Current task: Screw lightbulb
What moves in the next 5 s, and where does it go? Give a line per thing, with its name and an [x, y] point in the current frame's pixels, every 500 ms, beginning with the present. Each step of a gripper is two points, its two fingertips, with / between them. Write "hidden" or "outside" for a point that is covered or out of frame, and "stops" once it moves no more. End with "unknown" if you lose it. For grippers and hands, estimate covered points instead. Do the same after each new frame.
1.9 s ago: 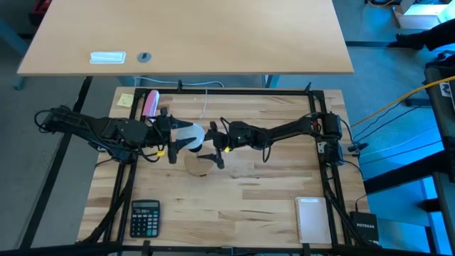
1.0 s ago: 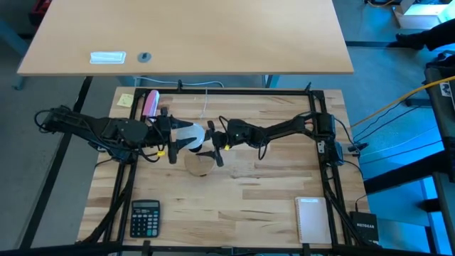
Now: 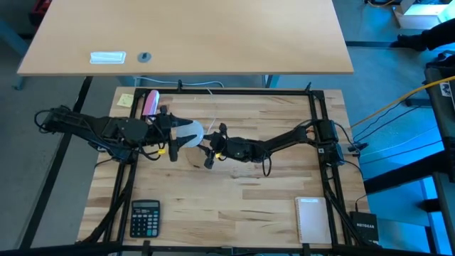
white lightbulb: [190, 134] [190, 134] [190, 133] [190, 133] [190, 133] [190, 131] [189, 119] [192, 129] [196, 139] [199, 142] [199, 144]
robot's left gripper: [193, 125]/[197, 136] [193, 125]/[197, 137] [193, 123]/[197, 135] [193, 123]/[197, 135] [193, 123]/[197, 135] [191, 119]/[194, 131] [176, 108]/[179, 121] [191, 123]/[193, 136] [202, 133]/[202, 147] [206, 134]/[207, 148] [207, 133]/[207, 152]
robot's right gripper: [196, 140]/[199, 134] [196, 140]/[199, 134] [195, 145]/[201, 131] [196, 139]/[202, 124] [189, 138]/[192, 126] [190, 133]/[193, 125] [190, 123]/[193, 114] [206, 137]/[207, 128] [201, 145]/[202, 135] [199, 147]/[200, 137] [195, 151]/[196, 140]

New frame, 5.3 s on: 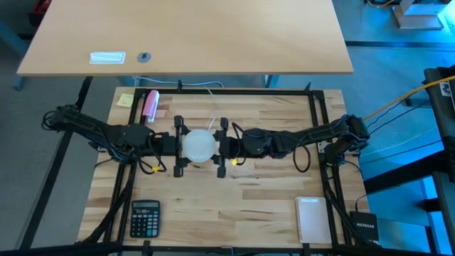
white lightbulb: [199, 146] [198, 144] [192, 132] [190, 126] [187, 121] [184, 118] [186, 121] [187, 122] [189, 120] [190, 117] [191, 116]
robot's left gripper: [207, 136]/[207, 153] [206, 135]/[207, 148] [199, 127]/[201, 137] [196, 122]/[198, 131] [191, 115]/[193, 123] [192, 119]/[194, 128] [193, 120]/[195, 128] [194, 123]/[195, 131] [195, 124]/[197, 132] [194, 120]/[196, 128] [193, 113]/[199, 119]
robot's right gripper: [195, 151]/[196, 141] [196, 152]/[197, 140] [209, 148]/[211, 128] [221, 141]/[223, 126] [221, 131]/[225, 120] [209, 144]/[211, 132] [198, 147]/[199, 135] [195, 149]/[194, 137] [194, 144]/[194, 135] [193, 137]/[194, 130] [194, 132]/[197, 125]

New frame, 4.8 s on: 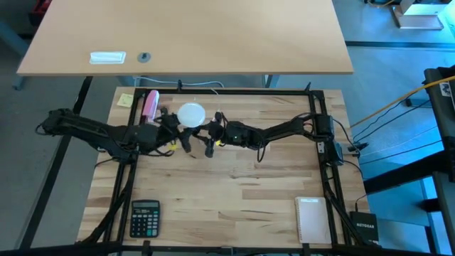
white lightbulb: [191, 116] [192, 115] [192, 114] [195, 114] [200, 114] [201, 126] [201, 129] [200, 128] [200, 128] [194, 120] [189, 113]

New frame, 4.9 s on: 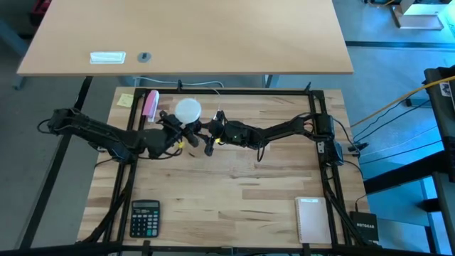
white lightbulb: [188, 112] [189, 114] [191, 115] [192, 119] [193, 133] [193, 144] [194, 147] [194, 150] [196, 151] [197, 148] [198, 142]
wooden lamp base with black socket: [199, 143] [199, 143] [199, 143] [196, 148] [199, 161] [201, 172] [197, 170] [194, 168] [190, 167] stops
robot's left gripper: [193, 113]/[198, 117] [193, 116]/[198, 120] [195, 118]/[199, 122] [195, 123]/[199, 127] [198, 133]/[201, 139] [202, 149]/[201, 156] [205, 153]/[204, 161] [205, 151]/[204, 162] [204, 152]/[203, 163] [202, 151]/[201, 162] [202, 147]/[202, 157]
robot's right gripper: [194, 132]/[197, 126] [194, 132]/[197, 126] [194, 134]/[196, 127] [192, 140]/[193, 134] [193, 151]/[191, 145] [201, 166]/[197, 161] [205, 169]/[200, 165] [197, 158]/[196, 156] [197, 158]/[195, 153] [197, 156]/[195, 148] [197, 156]/[194, 145]

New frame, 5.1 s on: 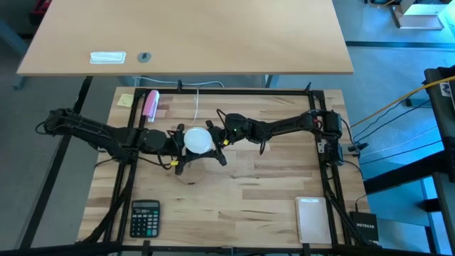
white lightbulb: [198, 141] [191, 144] [186, 143] [177, 145] stops
robot's left gripper: [202, 146]/[202, 156] [196, 150]/[195, 160] [189, 148]/[189, 158] [181, 145]/[180, 155] [176, 146]/[176, 155] [169, 143]/[168, 152] [167, 163]/[166, 171] [172, 172]/[172, 173] [176, 162]/[177, 168] [168, 160]/[169, 173] [168, 147]/[169, 160]

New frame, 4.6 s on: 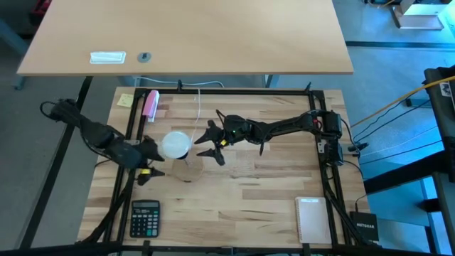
robot's left gripper: [164, 160]/[165, 172] [170, 147]/[171, 159] [171, 147]/[173, 160] [171, 147]/[173, 159] [171, 147]/[174, 159] [172, 145]/[175, 158] [172, 144]/[175, 157] [175, 147]/[178, 159] [178, 138]/[184, 149] [182, 142]/[185, 147] [183, 147]/[185, 153]
robot's right gripper: [197, 154]/[195, 143] [195, 157]/[193, 146] [185, 159]/[183, 148] [181, 161]/[179, 149] [181, 159]/[179, 147] [179, 160]/[178, 148] [177, 160]/[176, 149] [177, 156]/[176, 148] [177, 156]/[176, 148] [177, 156]/[176, 147] [179, 163]/[177, 155]

